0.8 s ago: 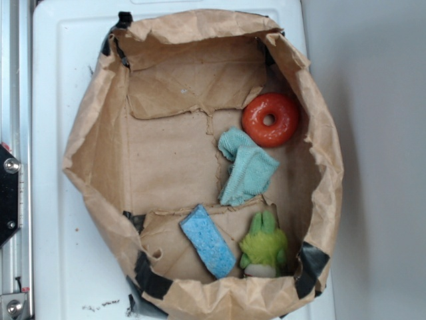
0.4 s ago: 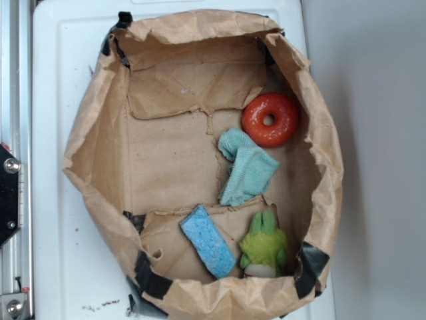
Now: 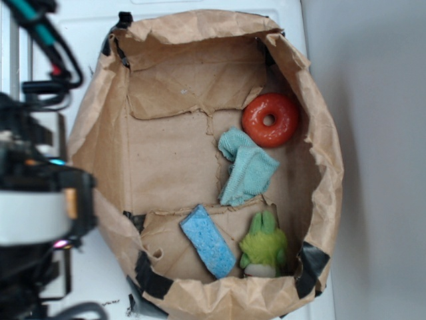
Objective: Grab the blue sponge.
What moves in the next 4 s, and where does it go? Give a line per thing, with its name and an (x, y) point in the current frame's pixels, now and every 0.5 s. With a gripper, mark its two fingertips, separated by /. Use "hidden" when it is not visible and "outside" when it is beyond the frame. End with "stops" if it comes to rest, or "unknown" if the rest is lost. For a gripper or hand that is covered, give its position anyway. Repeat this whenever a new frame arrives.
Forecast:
blue sponge: (208, 241) (208, 241) (208, 241) hidden hidden hidden hidden hidden (223, 155)
green plush toy: (264, 249) (264, 249) (264, 249) (264, 249) (268, 248) (272, 247) (268, 241) (263, 232) (257, 224)
black robot gripper: (57, 137)/(57, 273) (138, 126)/(138, 242) (193, 139)/(189, 237) (209, 179)/(195, 264) (215, 193)/(200, 267) (222, 207)/(205, 269) (220, 184)/(204, 247) (216, 152)/(201, 219) (212, 120)/(198, 190)

